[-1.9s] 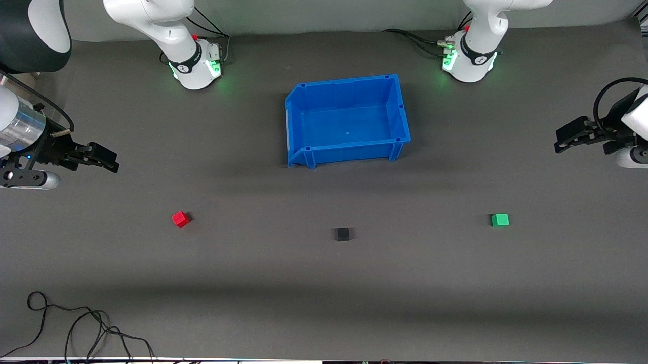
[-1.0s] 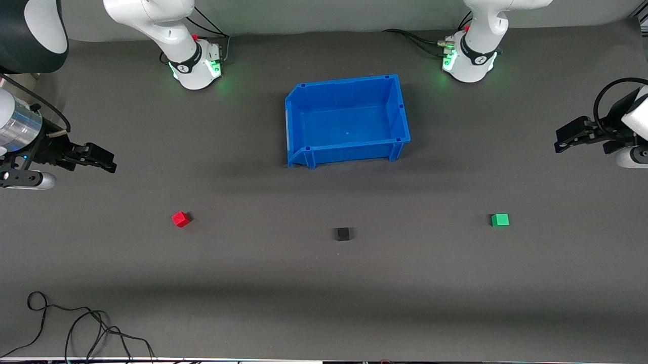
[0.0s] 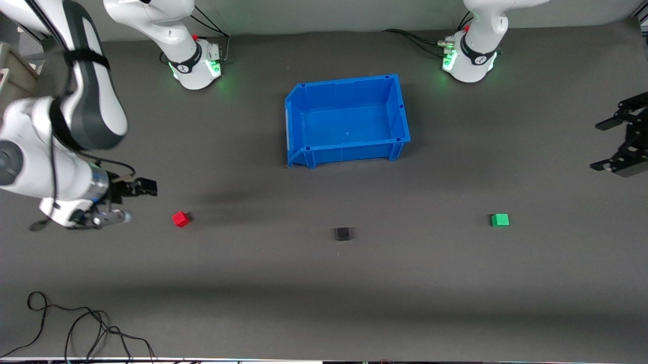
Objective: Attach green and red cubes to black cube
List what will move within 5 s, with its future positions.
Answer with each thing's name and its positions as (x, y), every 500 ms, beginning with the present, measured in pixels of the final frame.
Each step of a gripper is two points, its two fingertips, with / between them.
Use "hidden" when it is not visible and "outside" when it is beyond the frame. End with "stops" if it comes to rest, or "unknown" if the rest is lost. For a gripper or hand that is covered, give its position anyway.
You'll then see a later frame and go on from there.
red cube: (181, 219) (181, 219) (181, 219) (181, 219) (181, 219) (181, 219) (195, 219) (215, 217) (240, 225) (267, 231) (294, 232)
green cube: (500, 219) (500, 219) (500, 219) (500, 219) (500, 219) (500, 219) (500, 219) (500, 219) (495, 226) (472, 231) (421, 231)
robot's left gripper: (593, 166)/(598, 129) (582, 188)/(579, 151) (548, 202)/(542, 169) (528, 210)/(522, 181) (516, 215)/(512, 188) (515, 226)/(508, 200) (510, 233)/(501, 207) (504, 230)/(499, 214) (507, 234)/(504, 222) (475, 237)/(474, 225) (421, 238)/(421, 226)
robot's right gripper: (122, 200)/(154, 193) (150, 218)/(178, 209) (165, 230)/(190, 218) (170, 229)/(194, 217) (174, 227)/(187, 220) (175, 226)/(187, 221) (186, 225)/(195, 224) (211, 220)/(218, 224) (235, 224)/(237, 234) (268, 230)/(268, 241) (292, 229)/(291, 240)

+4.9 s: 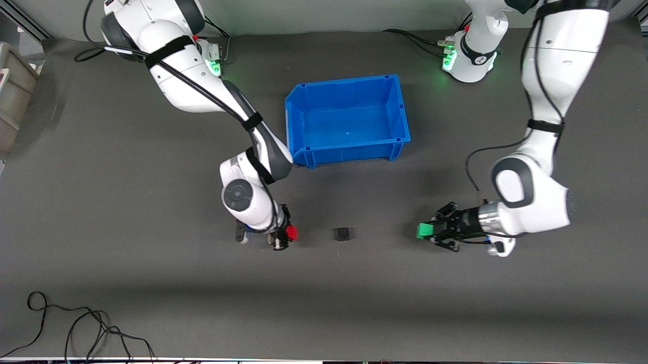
red cube: (292, 233) (311, 231) (321, 234) (326, 234) (330, 233) stops
green cube: (425, 231) (390, 233) (371, 238) (361, 238) (354, 235) stops
robot's left gripper: (425, 238)/(426, 226) (388, 239)/(388, 227) (371, 245)/(370, 234) (363, 248)/(362, 236) (352, 240)/(351, 229) (352, 242)/(351, 226) (392, 257)/(391, 227) (486, 239)/(492, 209) (549, 201)/(566, 177) (564, 158)/(604, 150) (550, 158)/(592, 156)
robot's right gripper: (290, 229)/(289, 240) (313, 226)/(312, 237) (319, 229)/(318, 240) (323, 232)/(322, 243) (329, 227)/(328, 238) (329, 228)/(329, 239) (330, 229)/(329, 240) (328, 227)/(326, 248) (265, 194)/(274, 227) (129, 151)/(157, 173) (53, 170)/(88, 174)

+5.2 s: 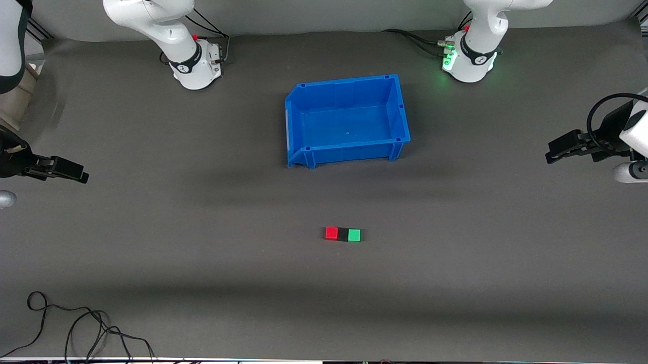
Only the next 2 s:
robot's left gripper: (549, 159)/(592, 158) (554, 160)/(597, 159) (559, 159)/(604, 158) stops
robot's right gripper: (50, 177)/(86, 179) (58, 170)/(95, 171) (59, 169)/(96, 170) (54, 164)/(90, 165) (58, 164)/(94, 165)

